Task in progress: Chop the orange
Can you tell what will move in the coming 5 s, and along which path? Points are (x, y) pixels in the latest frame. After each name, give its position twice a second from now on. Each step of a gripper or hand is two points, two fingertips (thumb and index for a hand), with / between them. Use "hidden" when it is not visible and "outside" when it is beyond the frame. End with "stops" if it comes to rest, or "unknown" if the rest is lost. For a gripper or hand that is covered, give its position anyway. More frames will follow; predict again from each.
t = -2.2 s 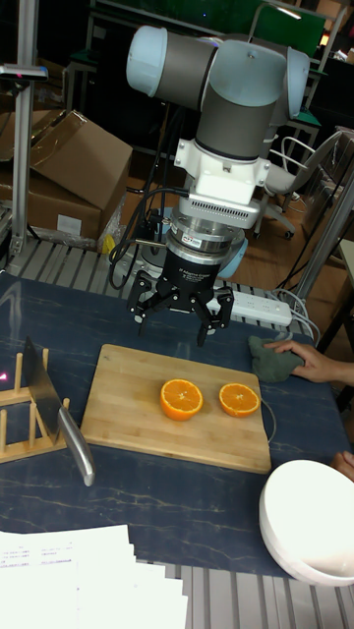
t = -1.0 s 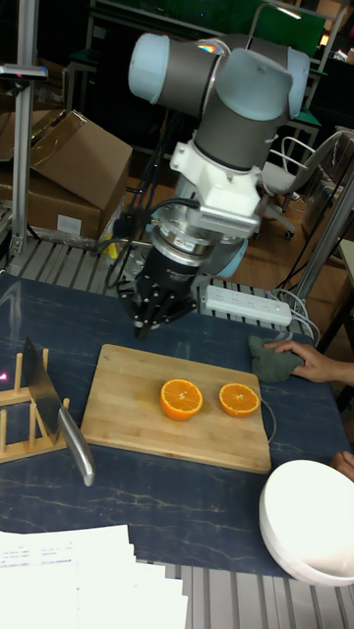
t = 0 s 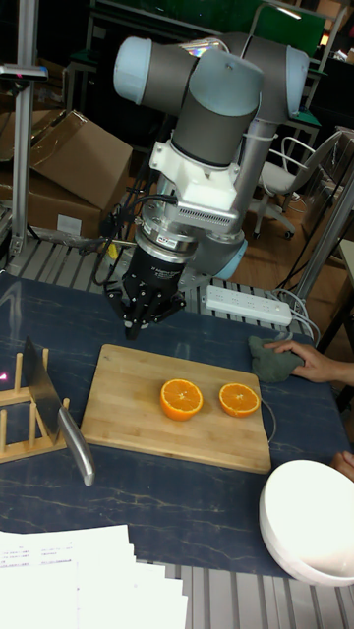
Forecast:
steel cleaver: (56, 410) (56, 410) (56, 410) (56, 410) (56, 410) (56, 410) (61, 404) (83, 373) (105, 342) (132, 343) (164, 365)
wooden peg rack: (26, 415) (26, 415) (26, 415) (26, 415) (26, 415) (26, 415) (27, 414) (30, 412) (33, 410) stops
black two-finger gripper: (128, 338)/(133, 339) (100, 349)/(113, 348) (64, 363)/(87, 359) (51, 376)/(73, 373) (44, 387)/(65, 383) (42, 393)/(60, 390) (49, 389)/(58, 387) (73, 356)/(80, 355) (97, 323)/(101, 322) (125, 322)/(129, 322) (157, 342)/(161, 342)

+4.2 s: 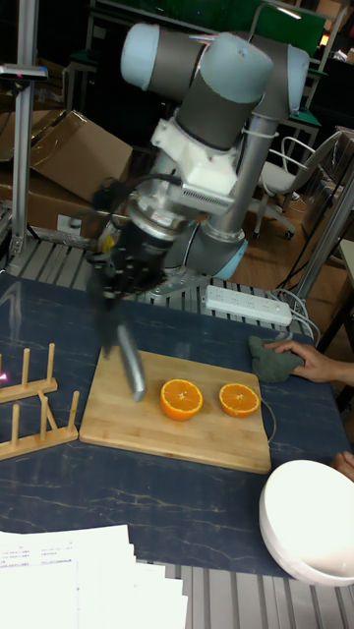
steel cleaver: (113, 329) (145, 352) (176, 374) (196, 391) (198, 402) (198, 406) (197, 409) (197, 411) (196, 413) (195, 415) (194, 417)
black two-finger gripper: (106, 310)/(110, 310) (138, 330)/(142, 330) (169, 350)/(174, 349) (189, 367)/(194, 366) (191, 378)/(196, 378) (191, 383)/(197, 382) (191, 385)/(196, 384) (190, 387)/(196, 386) (190, 389)/(195, 388) (189, 390)/(195, 390) (189, 391)/(194, 391)
hand on the left: (292, 372)/(263, 346) (292, 372)/(263, 346) (292, 372)/(263, 346) (292, 372)/(263, 346) (292, 372)/(264, 346) (268, 382)/(245, 356) (239, 394)/(222, 368) (209, 407)/(199, 380) (202, 409)/(194, 382) stops
hand on the right: (345, 452)/(332, 464) (345, 452)/(332, 464) (345, 452)/(332, 464) (345, 452)/(332, 464) (345, 452)/(332, 464) (340, 440)/(326, 450) (335, 426)/(319, 432) (330, 411)/(311, 415) (329, 408)/(309, 411) stops

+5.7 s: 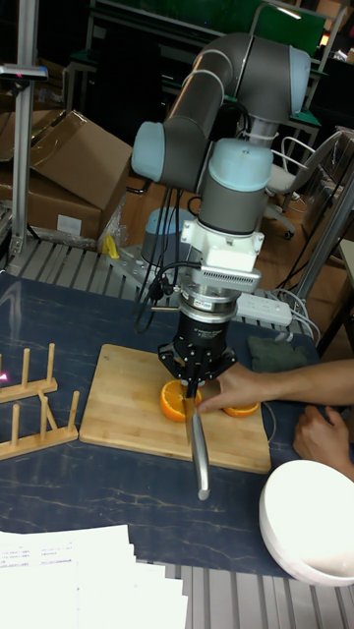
steel cleaver: (192, 425) (193, 427) (193, 430) (193, 430) (192, 428) (192, 426) (191, 425) (190, 424) (189, 424) (188, 423) (178, 417)
orange half: (181, 401) (181, 401) (181, 401) (180, 401) (180, 400) (179, 399) (178, 398) (177, 398) (176, 397) (175, 396) (165, 389)
black two-finger gripper: (188, 397)/(194, 397) (188, 400)/(194, 400) (189, 403)/(194, 403) (188, 403)/(194, 403) (188, 402)/(194, 402) (188, 400)/(193, 400) (187, 399)/(192, 399) (185, 398)/(191, 398) (185, 398)/(190, 398) (184, 397)/(189, 398) (175, 390)/(180, 391)
hand on the left: (198, 408)/(193, 383) (198, 409)/(193, 383) (198, 409)/(193, 383) (197, 408)/(192, 383) (197, 407)/(192, 383) (198, 406)/(192, 383) (199, 404)/(193, 388) (199, 402)/(194, 391) (198, 401)/(193, 392) (197, 400)/(192, 393) (189, 393)/(182, 381)

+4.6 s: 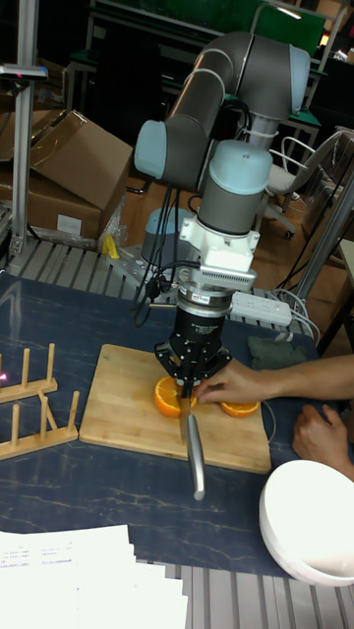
steel cleaver: (188, 423) (175, 415) (165, 408) (166, 406) (166, 405) (133, 389) (99, 373) (88, 374) (80, 381) (74, 388) (73, 395)
orange half: (175, 396) (163, 387) (152, 380) (150, 383) (148, 387) (161, 389) (175, 391) stops
black two-finger gripper: (184, 397)/(189, 398) (173, 388)/(178, 389) (164, 380)/(169, 381) (164, 378)/(169, 379) (164, 376)/(170, 376) (130, 366)/(135, 366) (95, 355)/(100, 355) (82, 356)/(87, 356) (72, 361)/(77, 360) (64, 367)/(68, 365) (62, 374)/(67, 373)
hand on the left: (197, 400)/(192, 393) (186, 392)/(179, 378) (177, 387)/(168, 367) (172, 393)/(162, 369) (168, 400)/(157, 370) (180, 402)/(161, 370) (191, 405)/(166, 370) (218, 397)/(194, 366) (259, 384)/(241, 360) (292, 373)/(279, 355) (293, 372)/(281, 356)

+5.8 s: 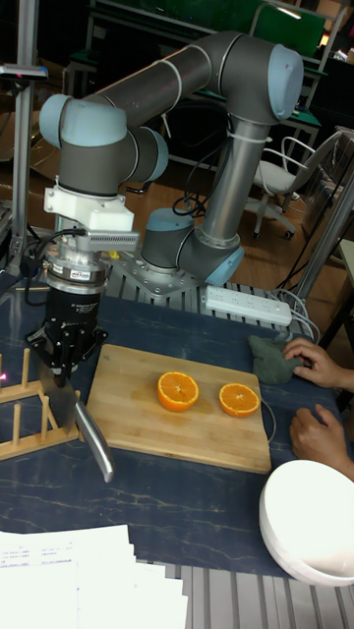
black two-finger gripper: (60, 386)/(65, 385) (60, 392)/(65, 390) (61, 392)/(67, 390) (62, 391)/(71, 389) (64, 390)/(74, 387) (57, 381)/(69, 377) (54, 376)/(67, 372) (55, 379)/(69, 375) (55, 382)/(71, 379) (56, 386)/(71, 382) (58, 389)/(71, 385)

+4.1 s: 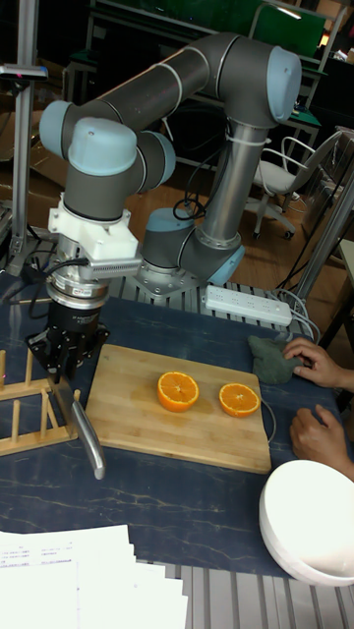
steel cleaver: (71, 411) (71, 411) (71, 408) (73, 394) (76, 379) (92, 364) (129, 349) (165, 348) (188, 365) (194, 377) (201, 389)
black two-finger gripper: (55, 383)/(71, 379) (57, 387)/(71, 383) (58, 386)/(71, 382) (61, 371)/(70, 368) (63, 356)/(69, 354) (80, 342)/(85, 341) (119, 329)/(123, 327) (155, 329)/(160, 327) (178, 346)/(183, 344) (184, 359)/(189, 357) (189, 372)/(194, 370)
hand on the left: (294, 371)/(285, 358) (294, 371)/(285, 358) (294, 371)/(285, 358) (294, 371)/(285, 358) (294, 371)/(285, 358) (294, 371)/(285, 358) (294, 371)/(285, 358) (294, 372)/(284, 356) (282, 374)/(271, 357) (251, 375)/(239, 363) (220, 376)/(208, 369)

